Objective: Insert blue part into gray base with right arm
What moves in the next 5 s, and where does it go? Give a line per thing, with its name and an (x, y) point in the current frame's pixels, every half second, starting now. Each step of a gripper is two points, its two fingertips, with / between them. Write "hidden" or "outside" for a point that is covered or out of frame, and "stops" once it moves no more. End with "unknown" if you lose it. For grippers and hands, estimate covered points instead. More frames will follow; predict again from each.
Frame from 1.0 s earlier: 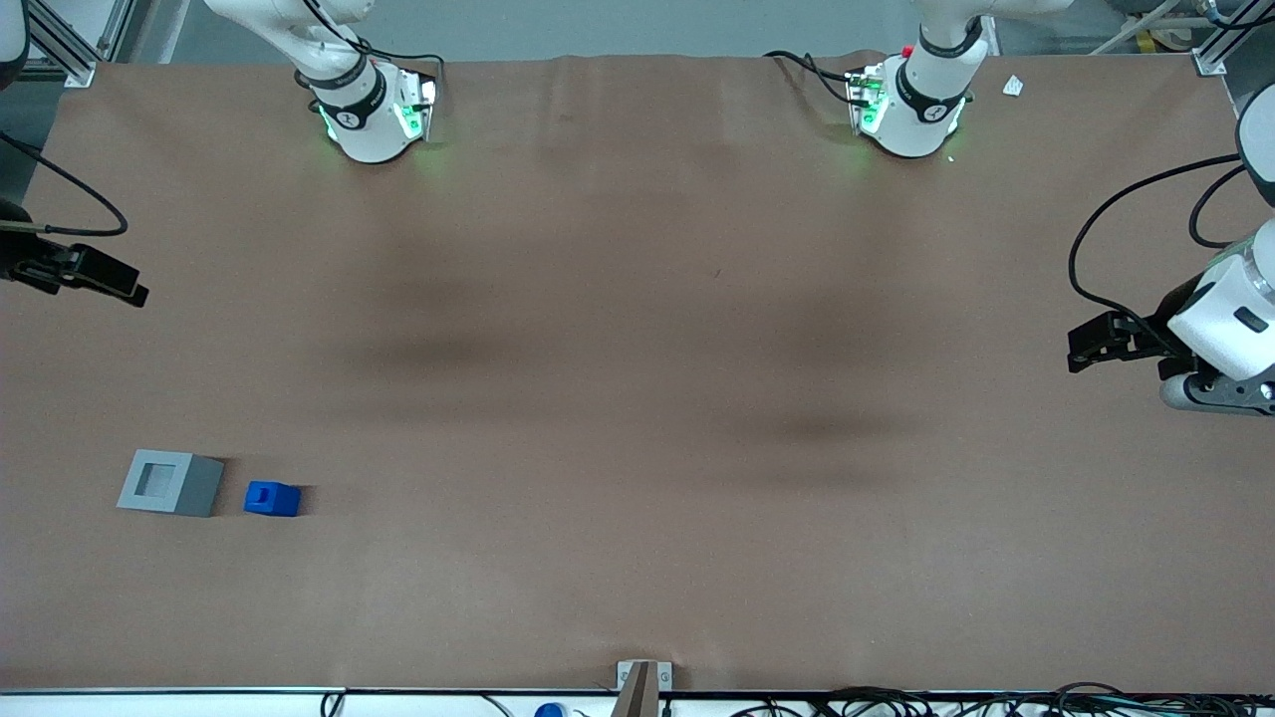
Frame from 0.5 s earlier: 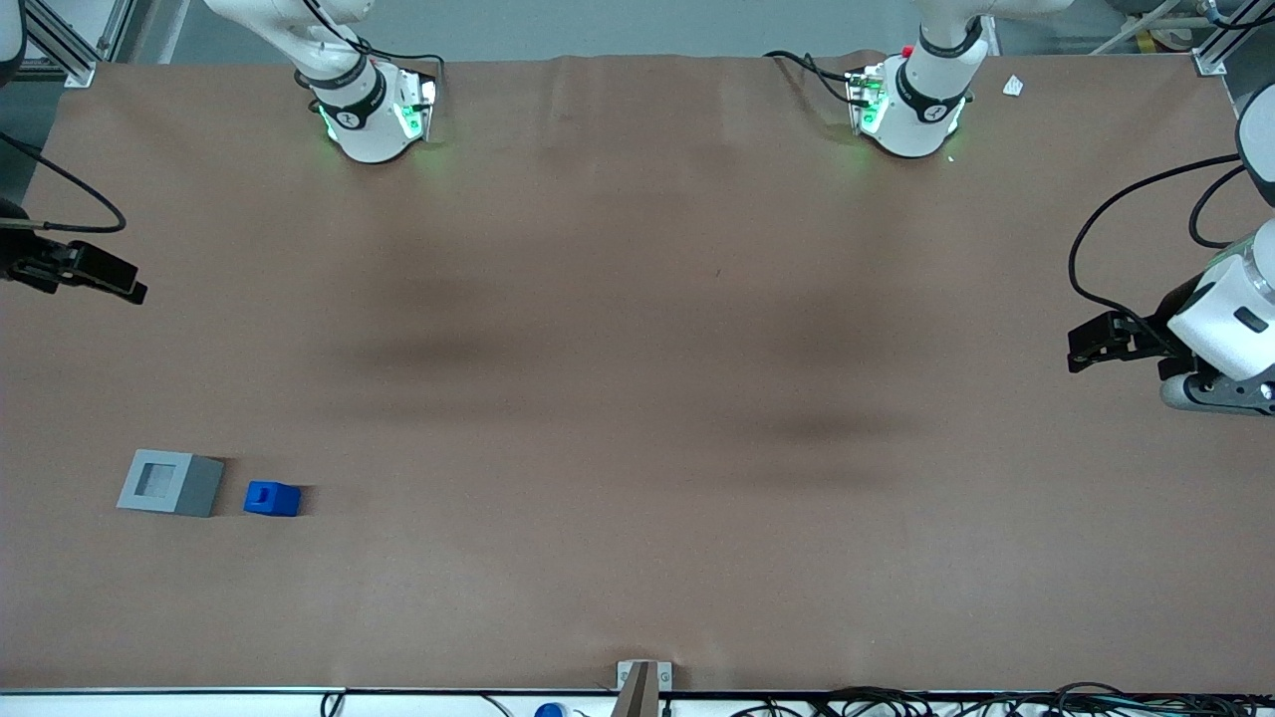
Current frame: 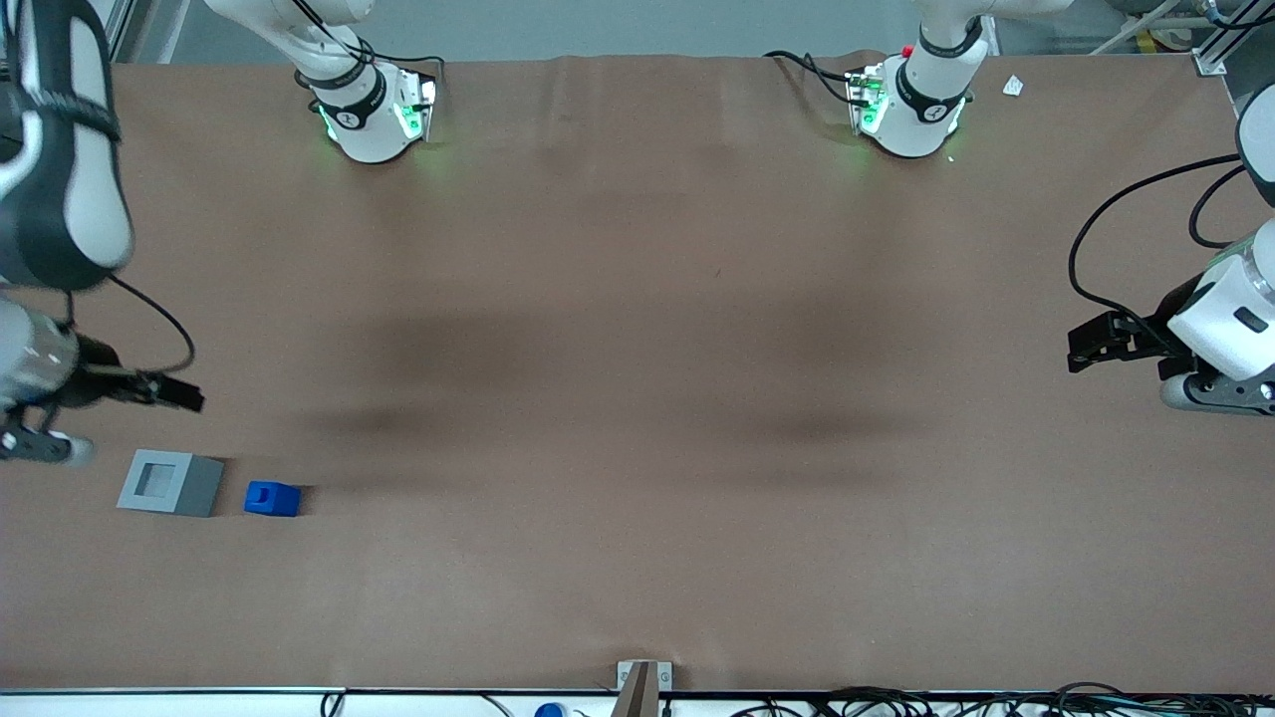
blue block: (273, 498) (273, 498) (273, 498) (271, 498) (269, 498) (192, 483) (131, 464) (139, 467) stops
gripper: (131, 393)/(197, 402) (189, 466)/(247, 473) (221, 489)/(276, 493) (237, 493)/(286, 497) (252, 496)/(281, 498) (165, 477)/(197, 479) (106, 458)/(137, 459) (118, 464)/(149, 465) (117, 473)/(147, 474) stops

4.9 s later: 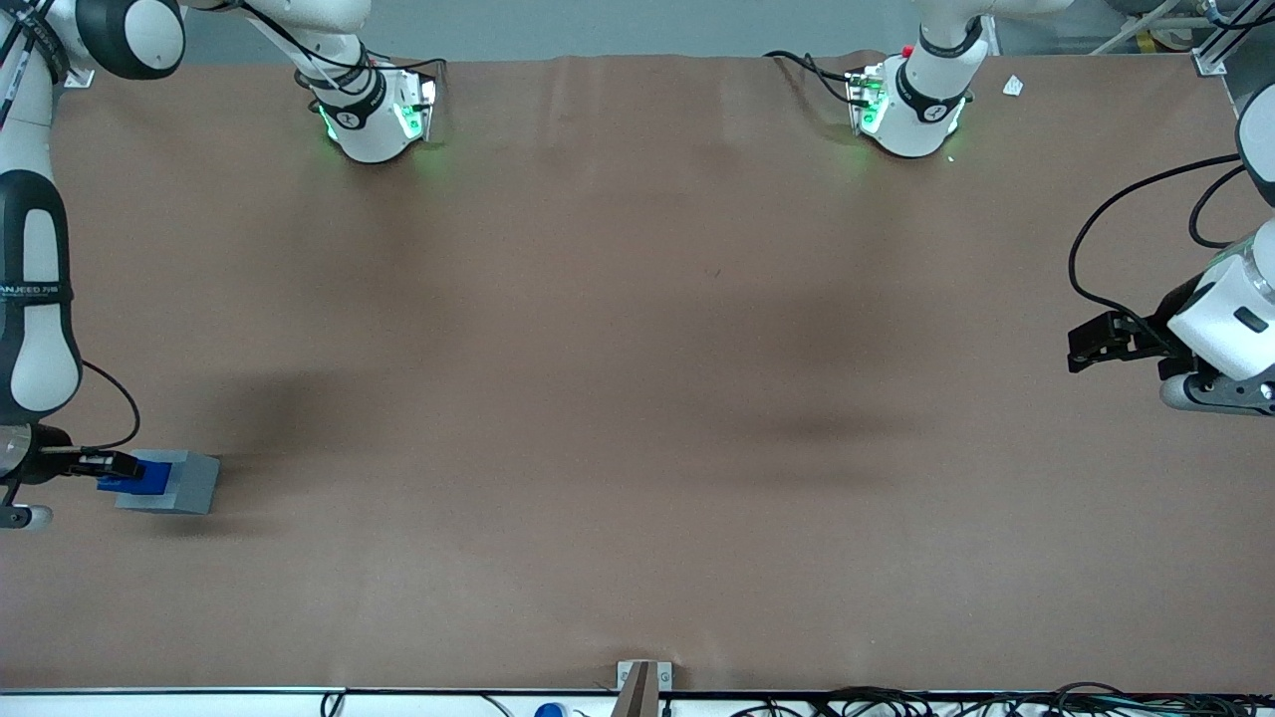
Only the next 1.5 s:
gripper: (112, 473)/(142, 474) (114, 476)/(147, 477) (68, 467)/(127, 467) (33, 366)/(105, 368)

